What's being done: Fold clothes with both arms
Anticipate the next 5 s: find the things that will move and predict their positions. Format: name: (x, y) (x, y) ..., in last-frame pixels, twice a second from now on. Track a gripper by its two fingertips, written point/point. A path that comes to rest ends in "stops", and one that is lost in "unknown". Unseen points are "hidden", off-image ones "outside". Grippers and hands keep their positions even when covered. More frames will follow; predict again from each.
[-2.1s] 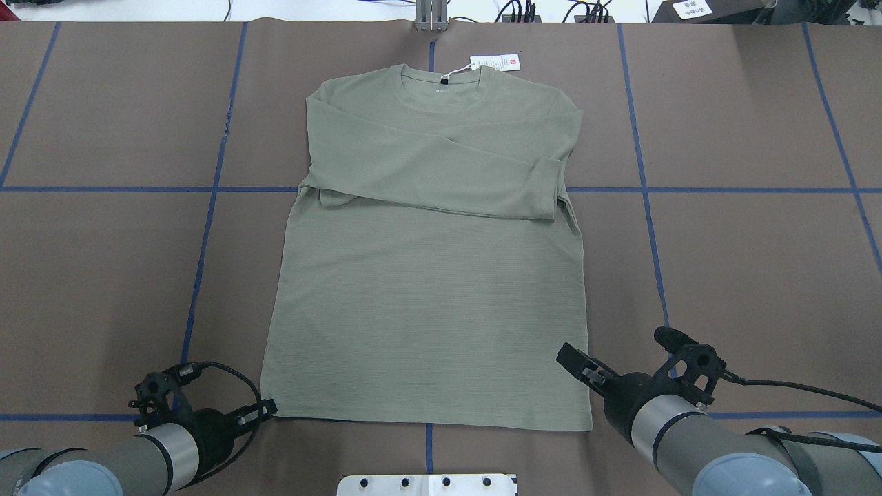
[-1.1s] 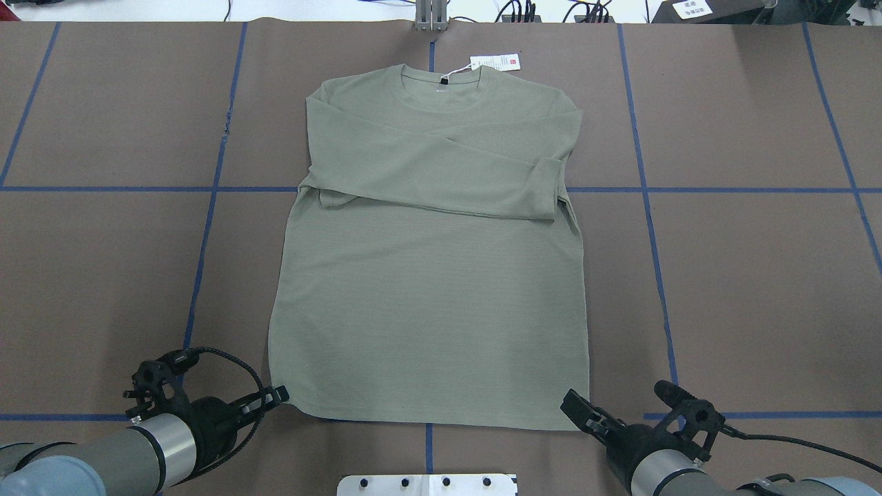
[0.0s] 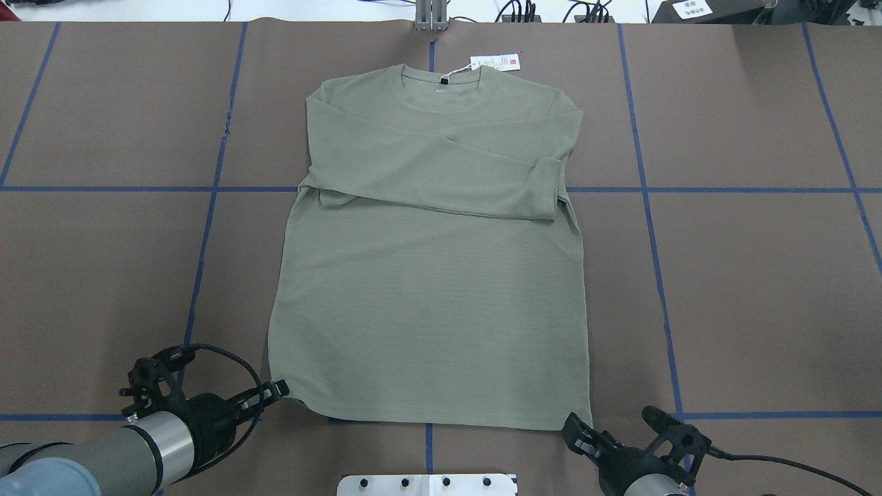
green long-sleeved shirt: (434, 254) (434, 254) (434, 254) (437, 255) (430, 295) (429, 264) (429, 230) (429, 224) (430, 217) stops
robot's left gripper: (285, 385)/(286, 385) (284, 385)/(286, 384) (284, 385)/(285, 385) (278, 385)/(279, 384) (232, 407)/(234, 406) (266, 310)/(268, 309) (275, 213)/(277, 213) (295, 170)/(297, 170) (295, 151)/(297, 151) (296, 133)/(298, 133) (295, 136)/(296, 136)
robot's right gripper: (570, 417)/(601, 435) (570, 420)/(594, 433) (584, 423)/(585, 423) (609, 425)/(610, 425) (632, 416)/(632, 417) (610, 320)/(611, 320) (567, 214)/(568, 214) (558, 147)/(559, 147) (560, 116)/(560, 116) (569, 110)/(569, 110) (575, 118)/(575, 118)

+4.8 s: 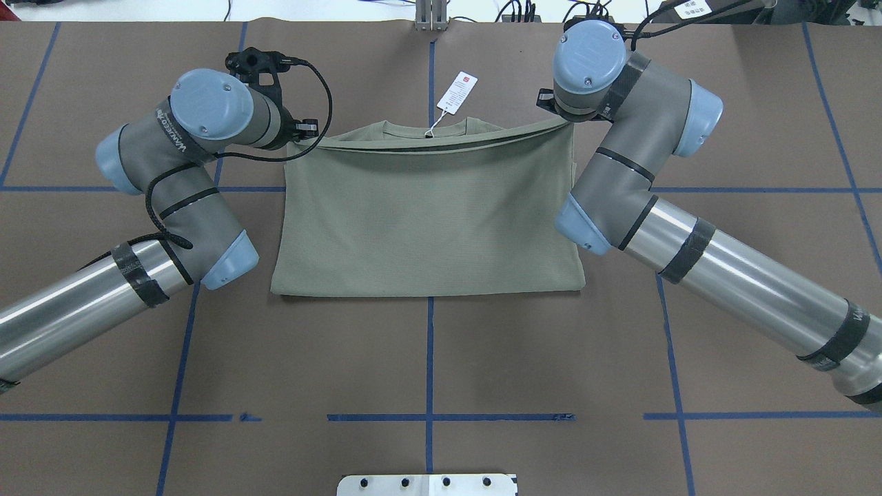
green long-sleeved shirt: (430, 209) (430, 211) (430, 211) (430, 211) (430, 211) (430, 211) (430, 211) (430, 211) (412, 204) (389, 194) (364, 175)
robot's left gripper: (296, 135)/(297, 135) (293, 135)/(302, 135) (258, 150)/(302, 155) (232, 227)/(272, 226) (259, 276)/(285, 265) (274, 282)/(298, 272) (282, 282)/(299, 274) (284, 277)/(285, 277) (251, 233)/(252, 233) (225, 162)/(226, 162) (212, 78)/(213, 78)
robot's right gripper: (573, 116)/(574, 116) (563, 121)/(567, 122) (535, 116)/(576, 118) stops

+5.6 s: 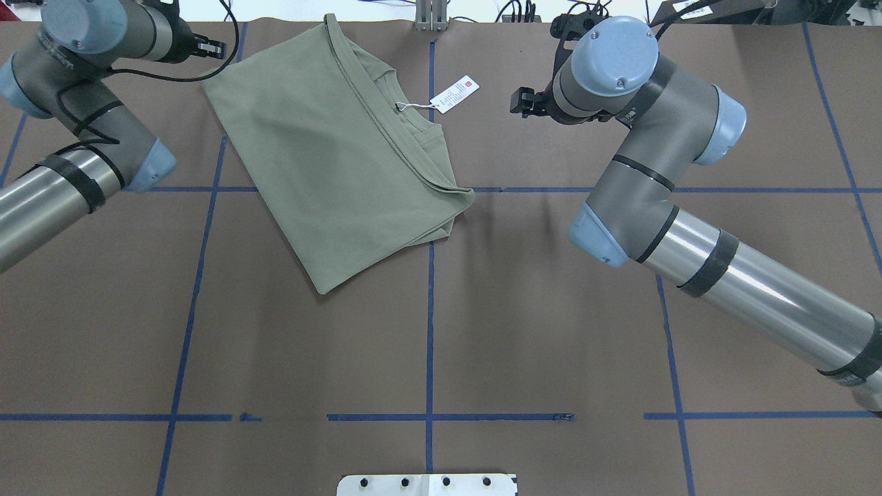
green long-sleeved shirt: (332, 150) (332, 150) (332, 150) (332, 150) (332, 150) (332, 150) (332, 150) (349, 163) (387, 201) (430, 242) (434, 247)
robot's left gripper: (204, 47)/(221, 51) (177, 60)/(220, 68) (200, 82)/(241, 87) (206, 89)/(247, 95) (205, 91)/(246, 96) (203, 93)/(244, 99) stops
robot's right gripper: (525, 113)/(575, 118) (463, 111)/(501, 130) (427, 132)/(460, 149) (429, 150)/(458, 162) (431, 159)/(458, 169) (432, 164)/(456, 172) (442, 166)/(443, 166) (452, 178)/(453, 179) (491, 252)/(492, 253) (526, 308)/(528, 309) (516, 310)/(543, 313)

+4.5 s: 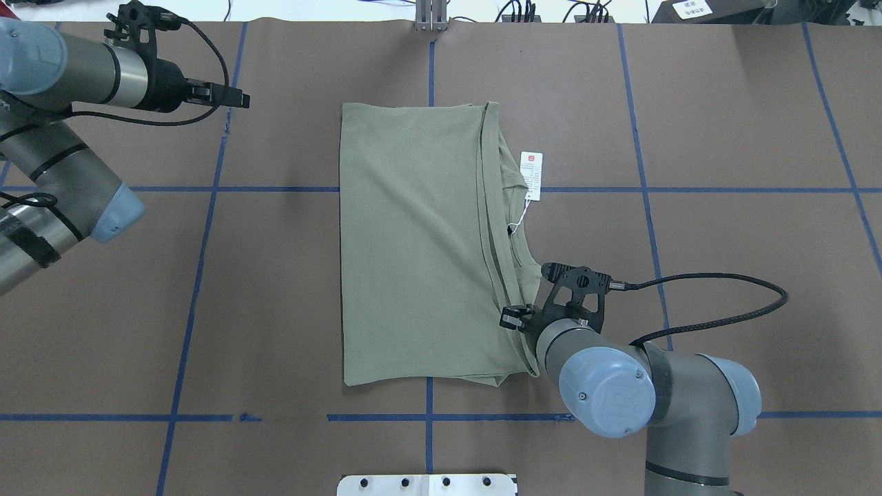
robot's left gripper: (207, 96)/(248, 102) (209, 97)/(249, 103) (210, 99)/(251, 105) (213, 103)/(254, 109) (216, 106)/(257, 113) (218, 108)/(259, 115) (220, 110)/(260, 116) stops
robot's right gripper: (528, 310)/(530, 310) (513, 309)/(544, 312) (489, 305)/(543, 297) (496, 322)/(547, 305) (500, 328)/(548, 312) (527, 310)/(560, 299) (551, 291)/(551, 291) (542, 292)/(544, 291) (494, 267)/(525, 266) (491, 248)/(519, 245) (497, 250)/(521, 248)

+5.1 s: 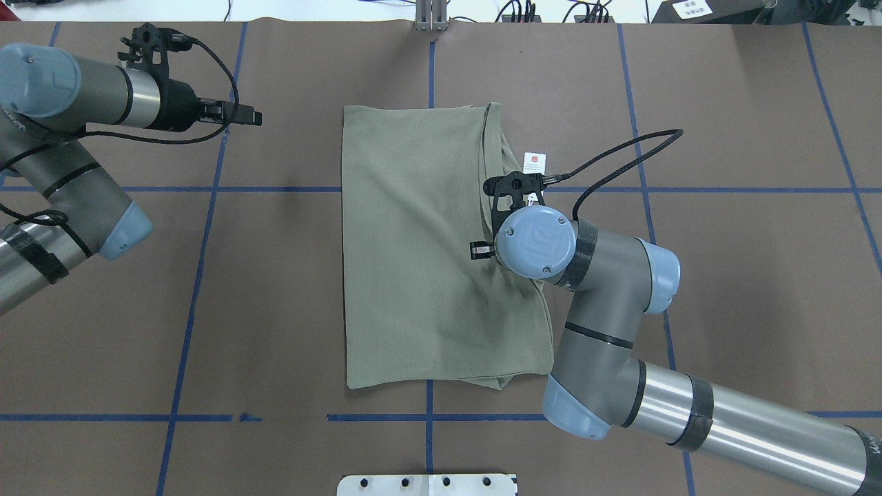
robot's left gripper: (221, 115)/(260, 120) (222, 116)/(261, 120) (222, 116)/(261, 120) (224, 116)/(263, 119) (248, 134)/(287, 130) (267, 249)/(305, 239) (297, 337)/(330, 314) (333, 360)/(363, 335) (339, 372)/(370, 348) (342, 386)/(374, 363) (349, 387)/(380, 364)
robot's right gripper: (497, 250)/(520, 248) (507, 250)/(508, 249) (539, 256)/(540, 256) (530, 246)/(559, 244) (505, 221)/(555, 228) (527, 253)/(571, 275) (525, 284)/(564, 310) (525, 288)/(563, 315) stops

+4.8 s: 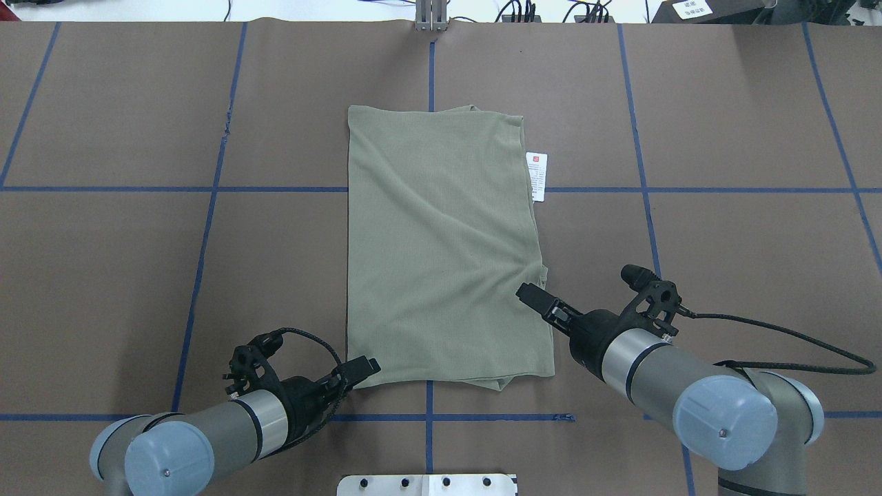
robot's left gripper: (345, 387)/(377, 364) (351, 387)/(382, 364) (359, 383)/(387, 362) (370, 374)/(384, 364) (376, 369)/(377, 368) stops
robot's right gripper: (521, 289)/(559, 316) (520, 290)/(558, 316) (520, 291)/(558, 317) (518, 295)/(556, 321) (508, 303)/(547, 331) (498, 325)/(530, 353) (502, 341)/(534, 367) (502, 351)/(536, 379) (502, 350)/(531, 374) (499, 344)/(518, 360) (502, 346)/(504, 347)

